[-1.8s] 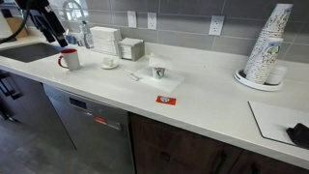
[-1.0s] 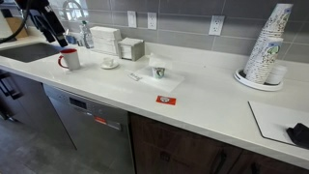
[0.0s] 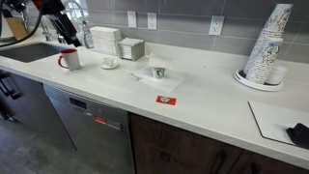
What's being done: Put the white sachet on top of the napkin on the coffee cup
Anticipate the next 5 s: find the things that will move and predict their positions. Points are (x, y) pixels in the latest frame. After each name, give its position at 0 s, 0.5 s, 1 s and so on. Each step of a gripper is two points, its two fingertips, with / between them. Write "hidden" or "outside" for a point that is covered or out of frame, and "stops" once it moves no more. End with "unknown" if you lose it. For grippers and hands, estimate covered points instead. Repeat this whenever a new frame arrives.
gripper: (80, 46)/(73, 45) (104, 56)/(99, 56) (118, 64)/(113, 64) (126, 70)/(121, 68) (127, 70)/(122, 68) (131, 71)/(127, 69) (133, 74)/(128, 71) (134, 74)/(128, 71) (135, 75)/(129, 72) (134, 74)/(131, 72) (133, 74)/(132, 74)

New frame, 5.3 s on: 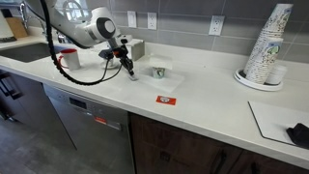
white sachet: (132, 77) (131, 76) (129, 75) (131, 71) (133, 67) (135, 61) (137, 55) (140, 49) (143, 44) (146, 43) (152, 43)
gripper: (133, 75)/(132, 74) (132, 75)/(132, 75) (130, 70)/(130, 70) (132, 63)/(132, 63) (135, 58)/(135, 58) (136, 55)/(136, 55) (138, 49)/(138, 49) (142, 40)/(142, 40) (147, 33)/(147, 33) (148, 33)/(148, 33) (156, 31)/(156, 31)

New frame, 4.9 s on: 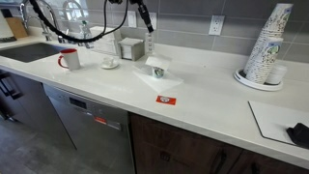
white sachet: (150, 43) (157, 43) (164, 44) (166, 45) (164, 47) (162, 49) (161, 51) (158, 53) (157, 54) stops
gripper: (153, 32)/(153, 32) (163, 32)/(163, 32) (166, 34)/(166, 34) (167, 35)/(167, 35) (166, 40)/(166, 40) (163, 40)/(163, 40) (161, 43)/(161, 43) (157, 45)/(157, 45) (154, 47)/(154, 47) (155, 50)/(155, 50) (157, 51)/(157, 51)

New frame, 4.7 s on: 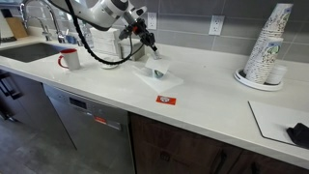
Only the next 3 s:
gripper: (156, 50)/(156, 50) (158, 51)/(157, 51) (159, 47)/(155, 48) (149, 43)/(142, 46) (140, 36)/(132, 39) (136, 29)/(126, 30) (125, 28)/(115, 29)

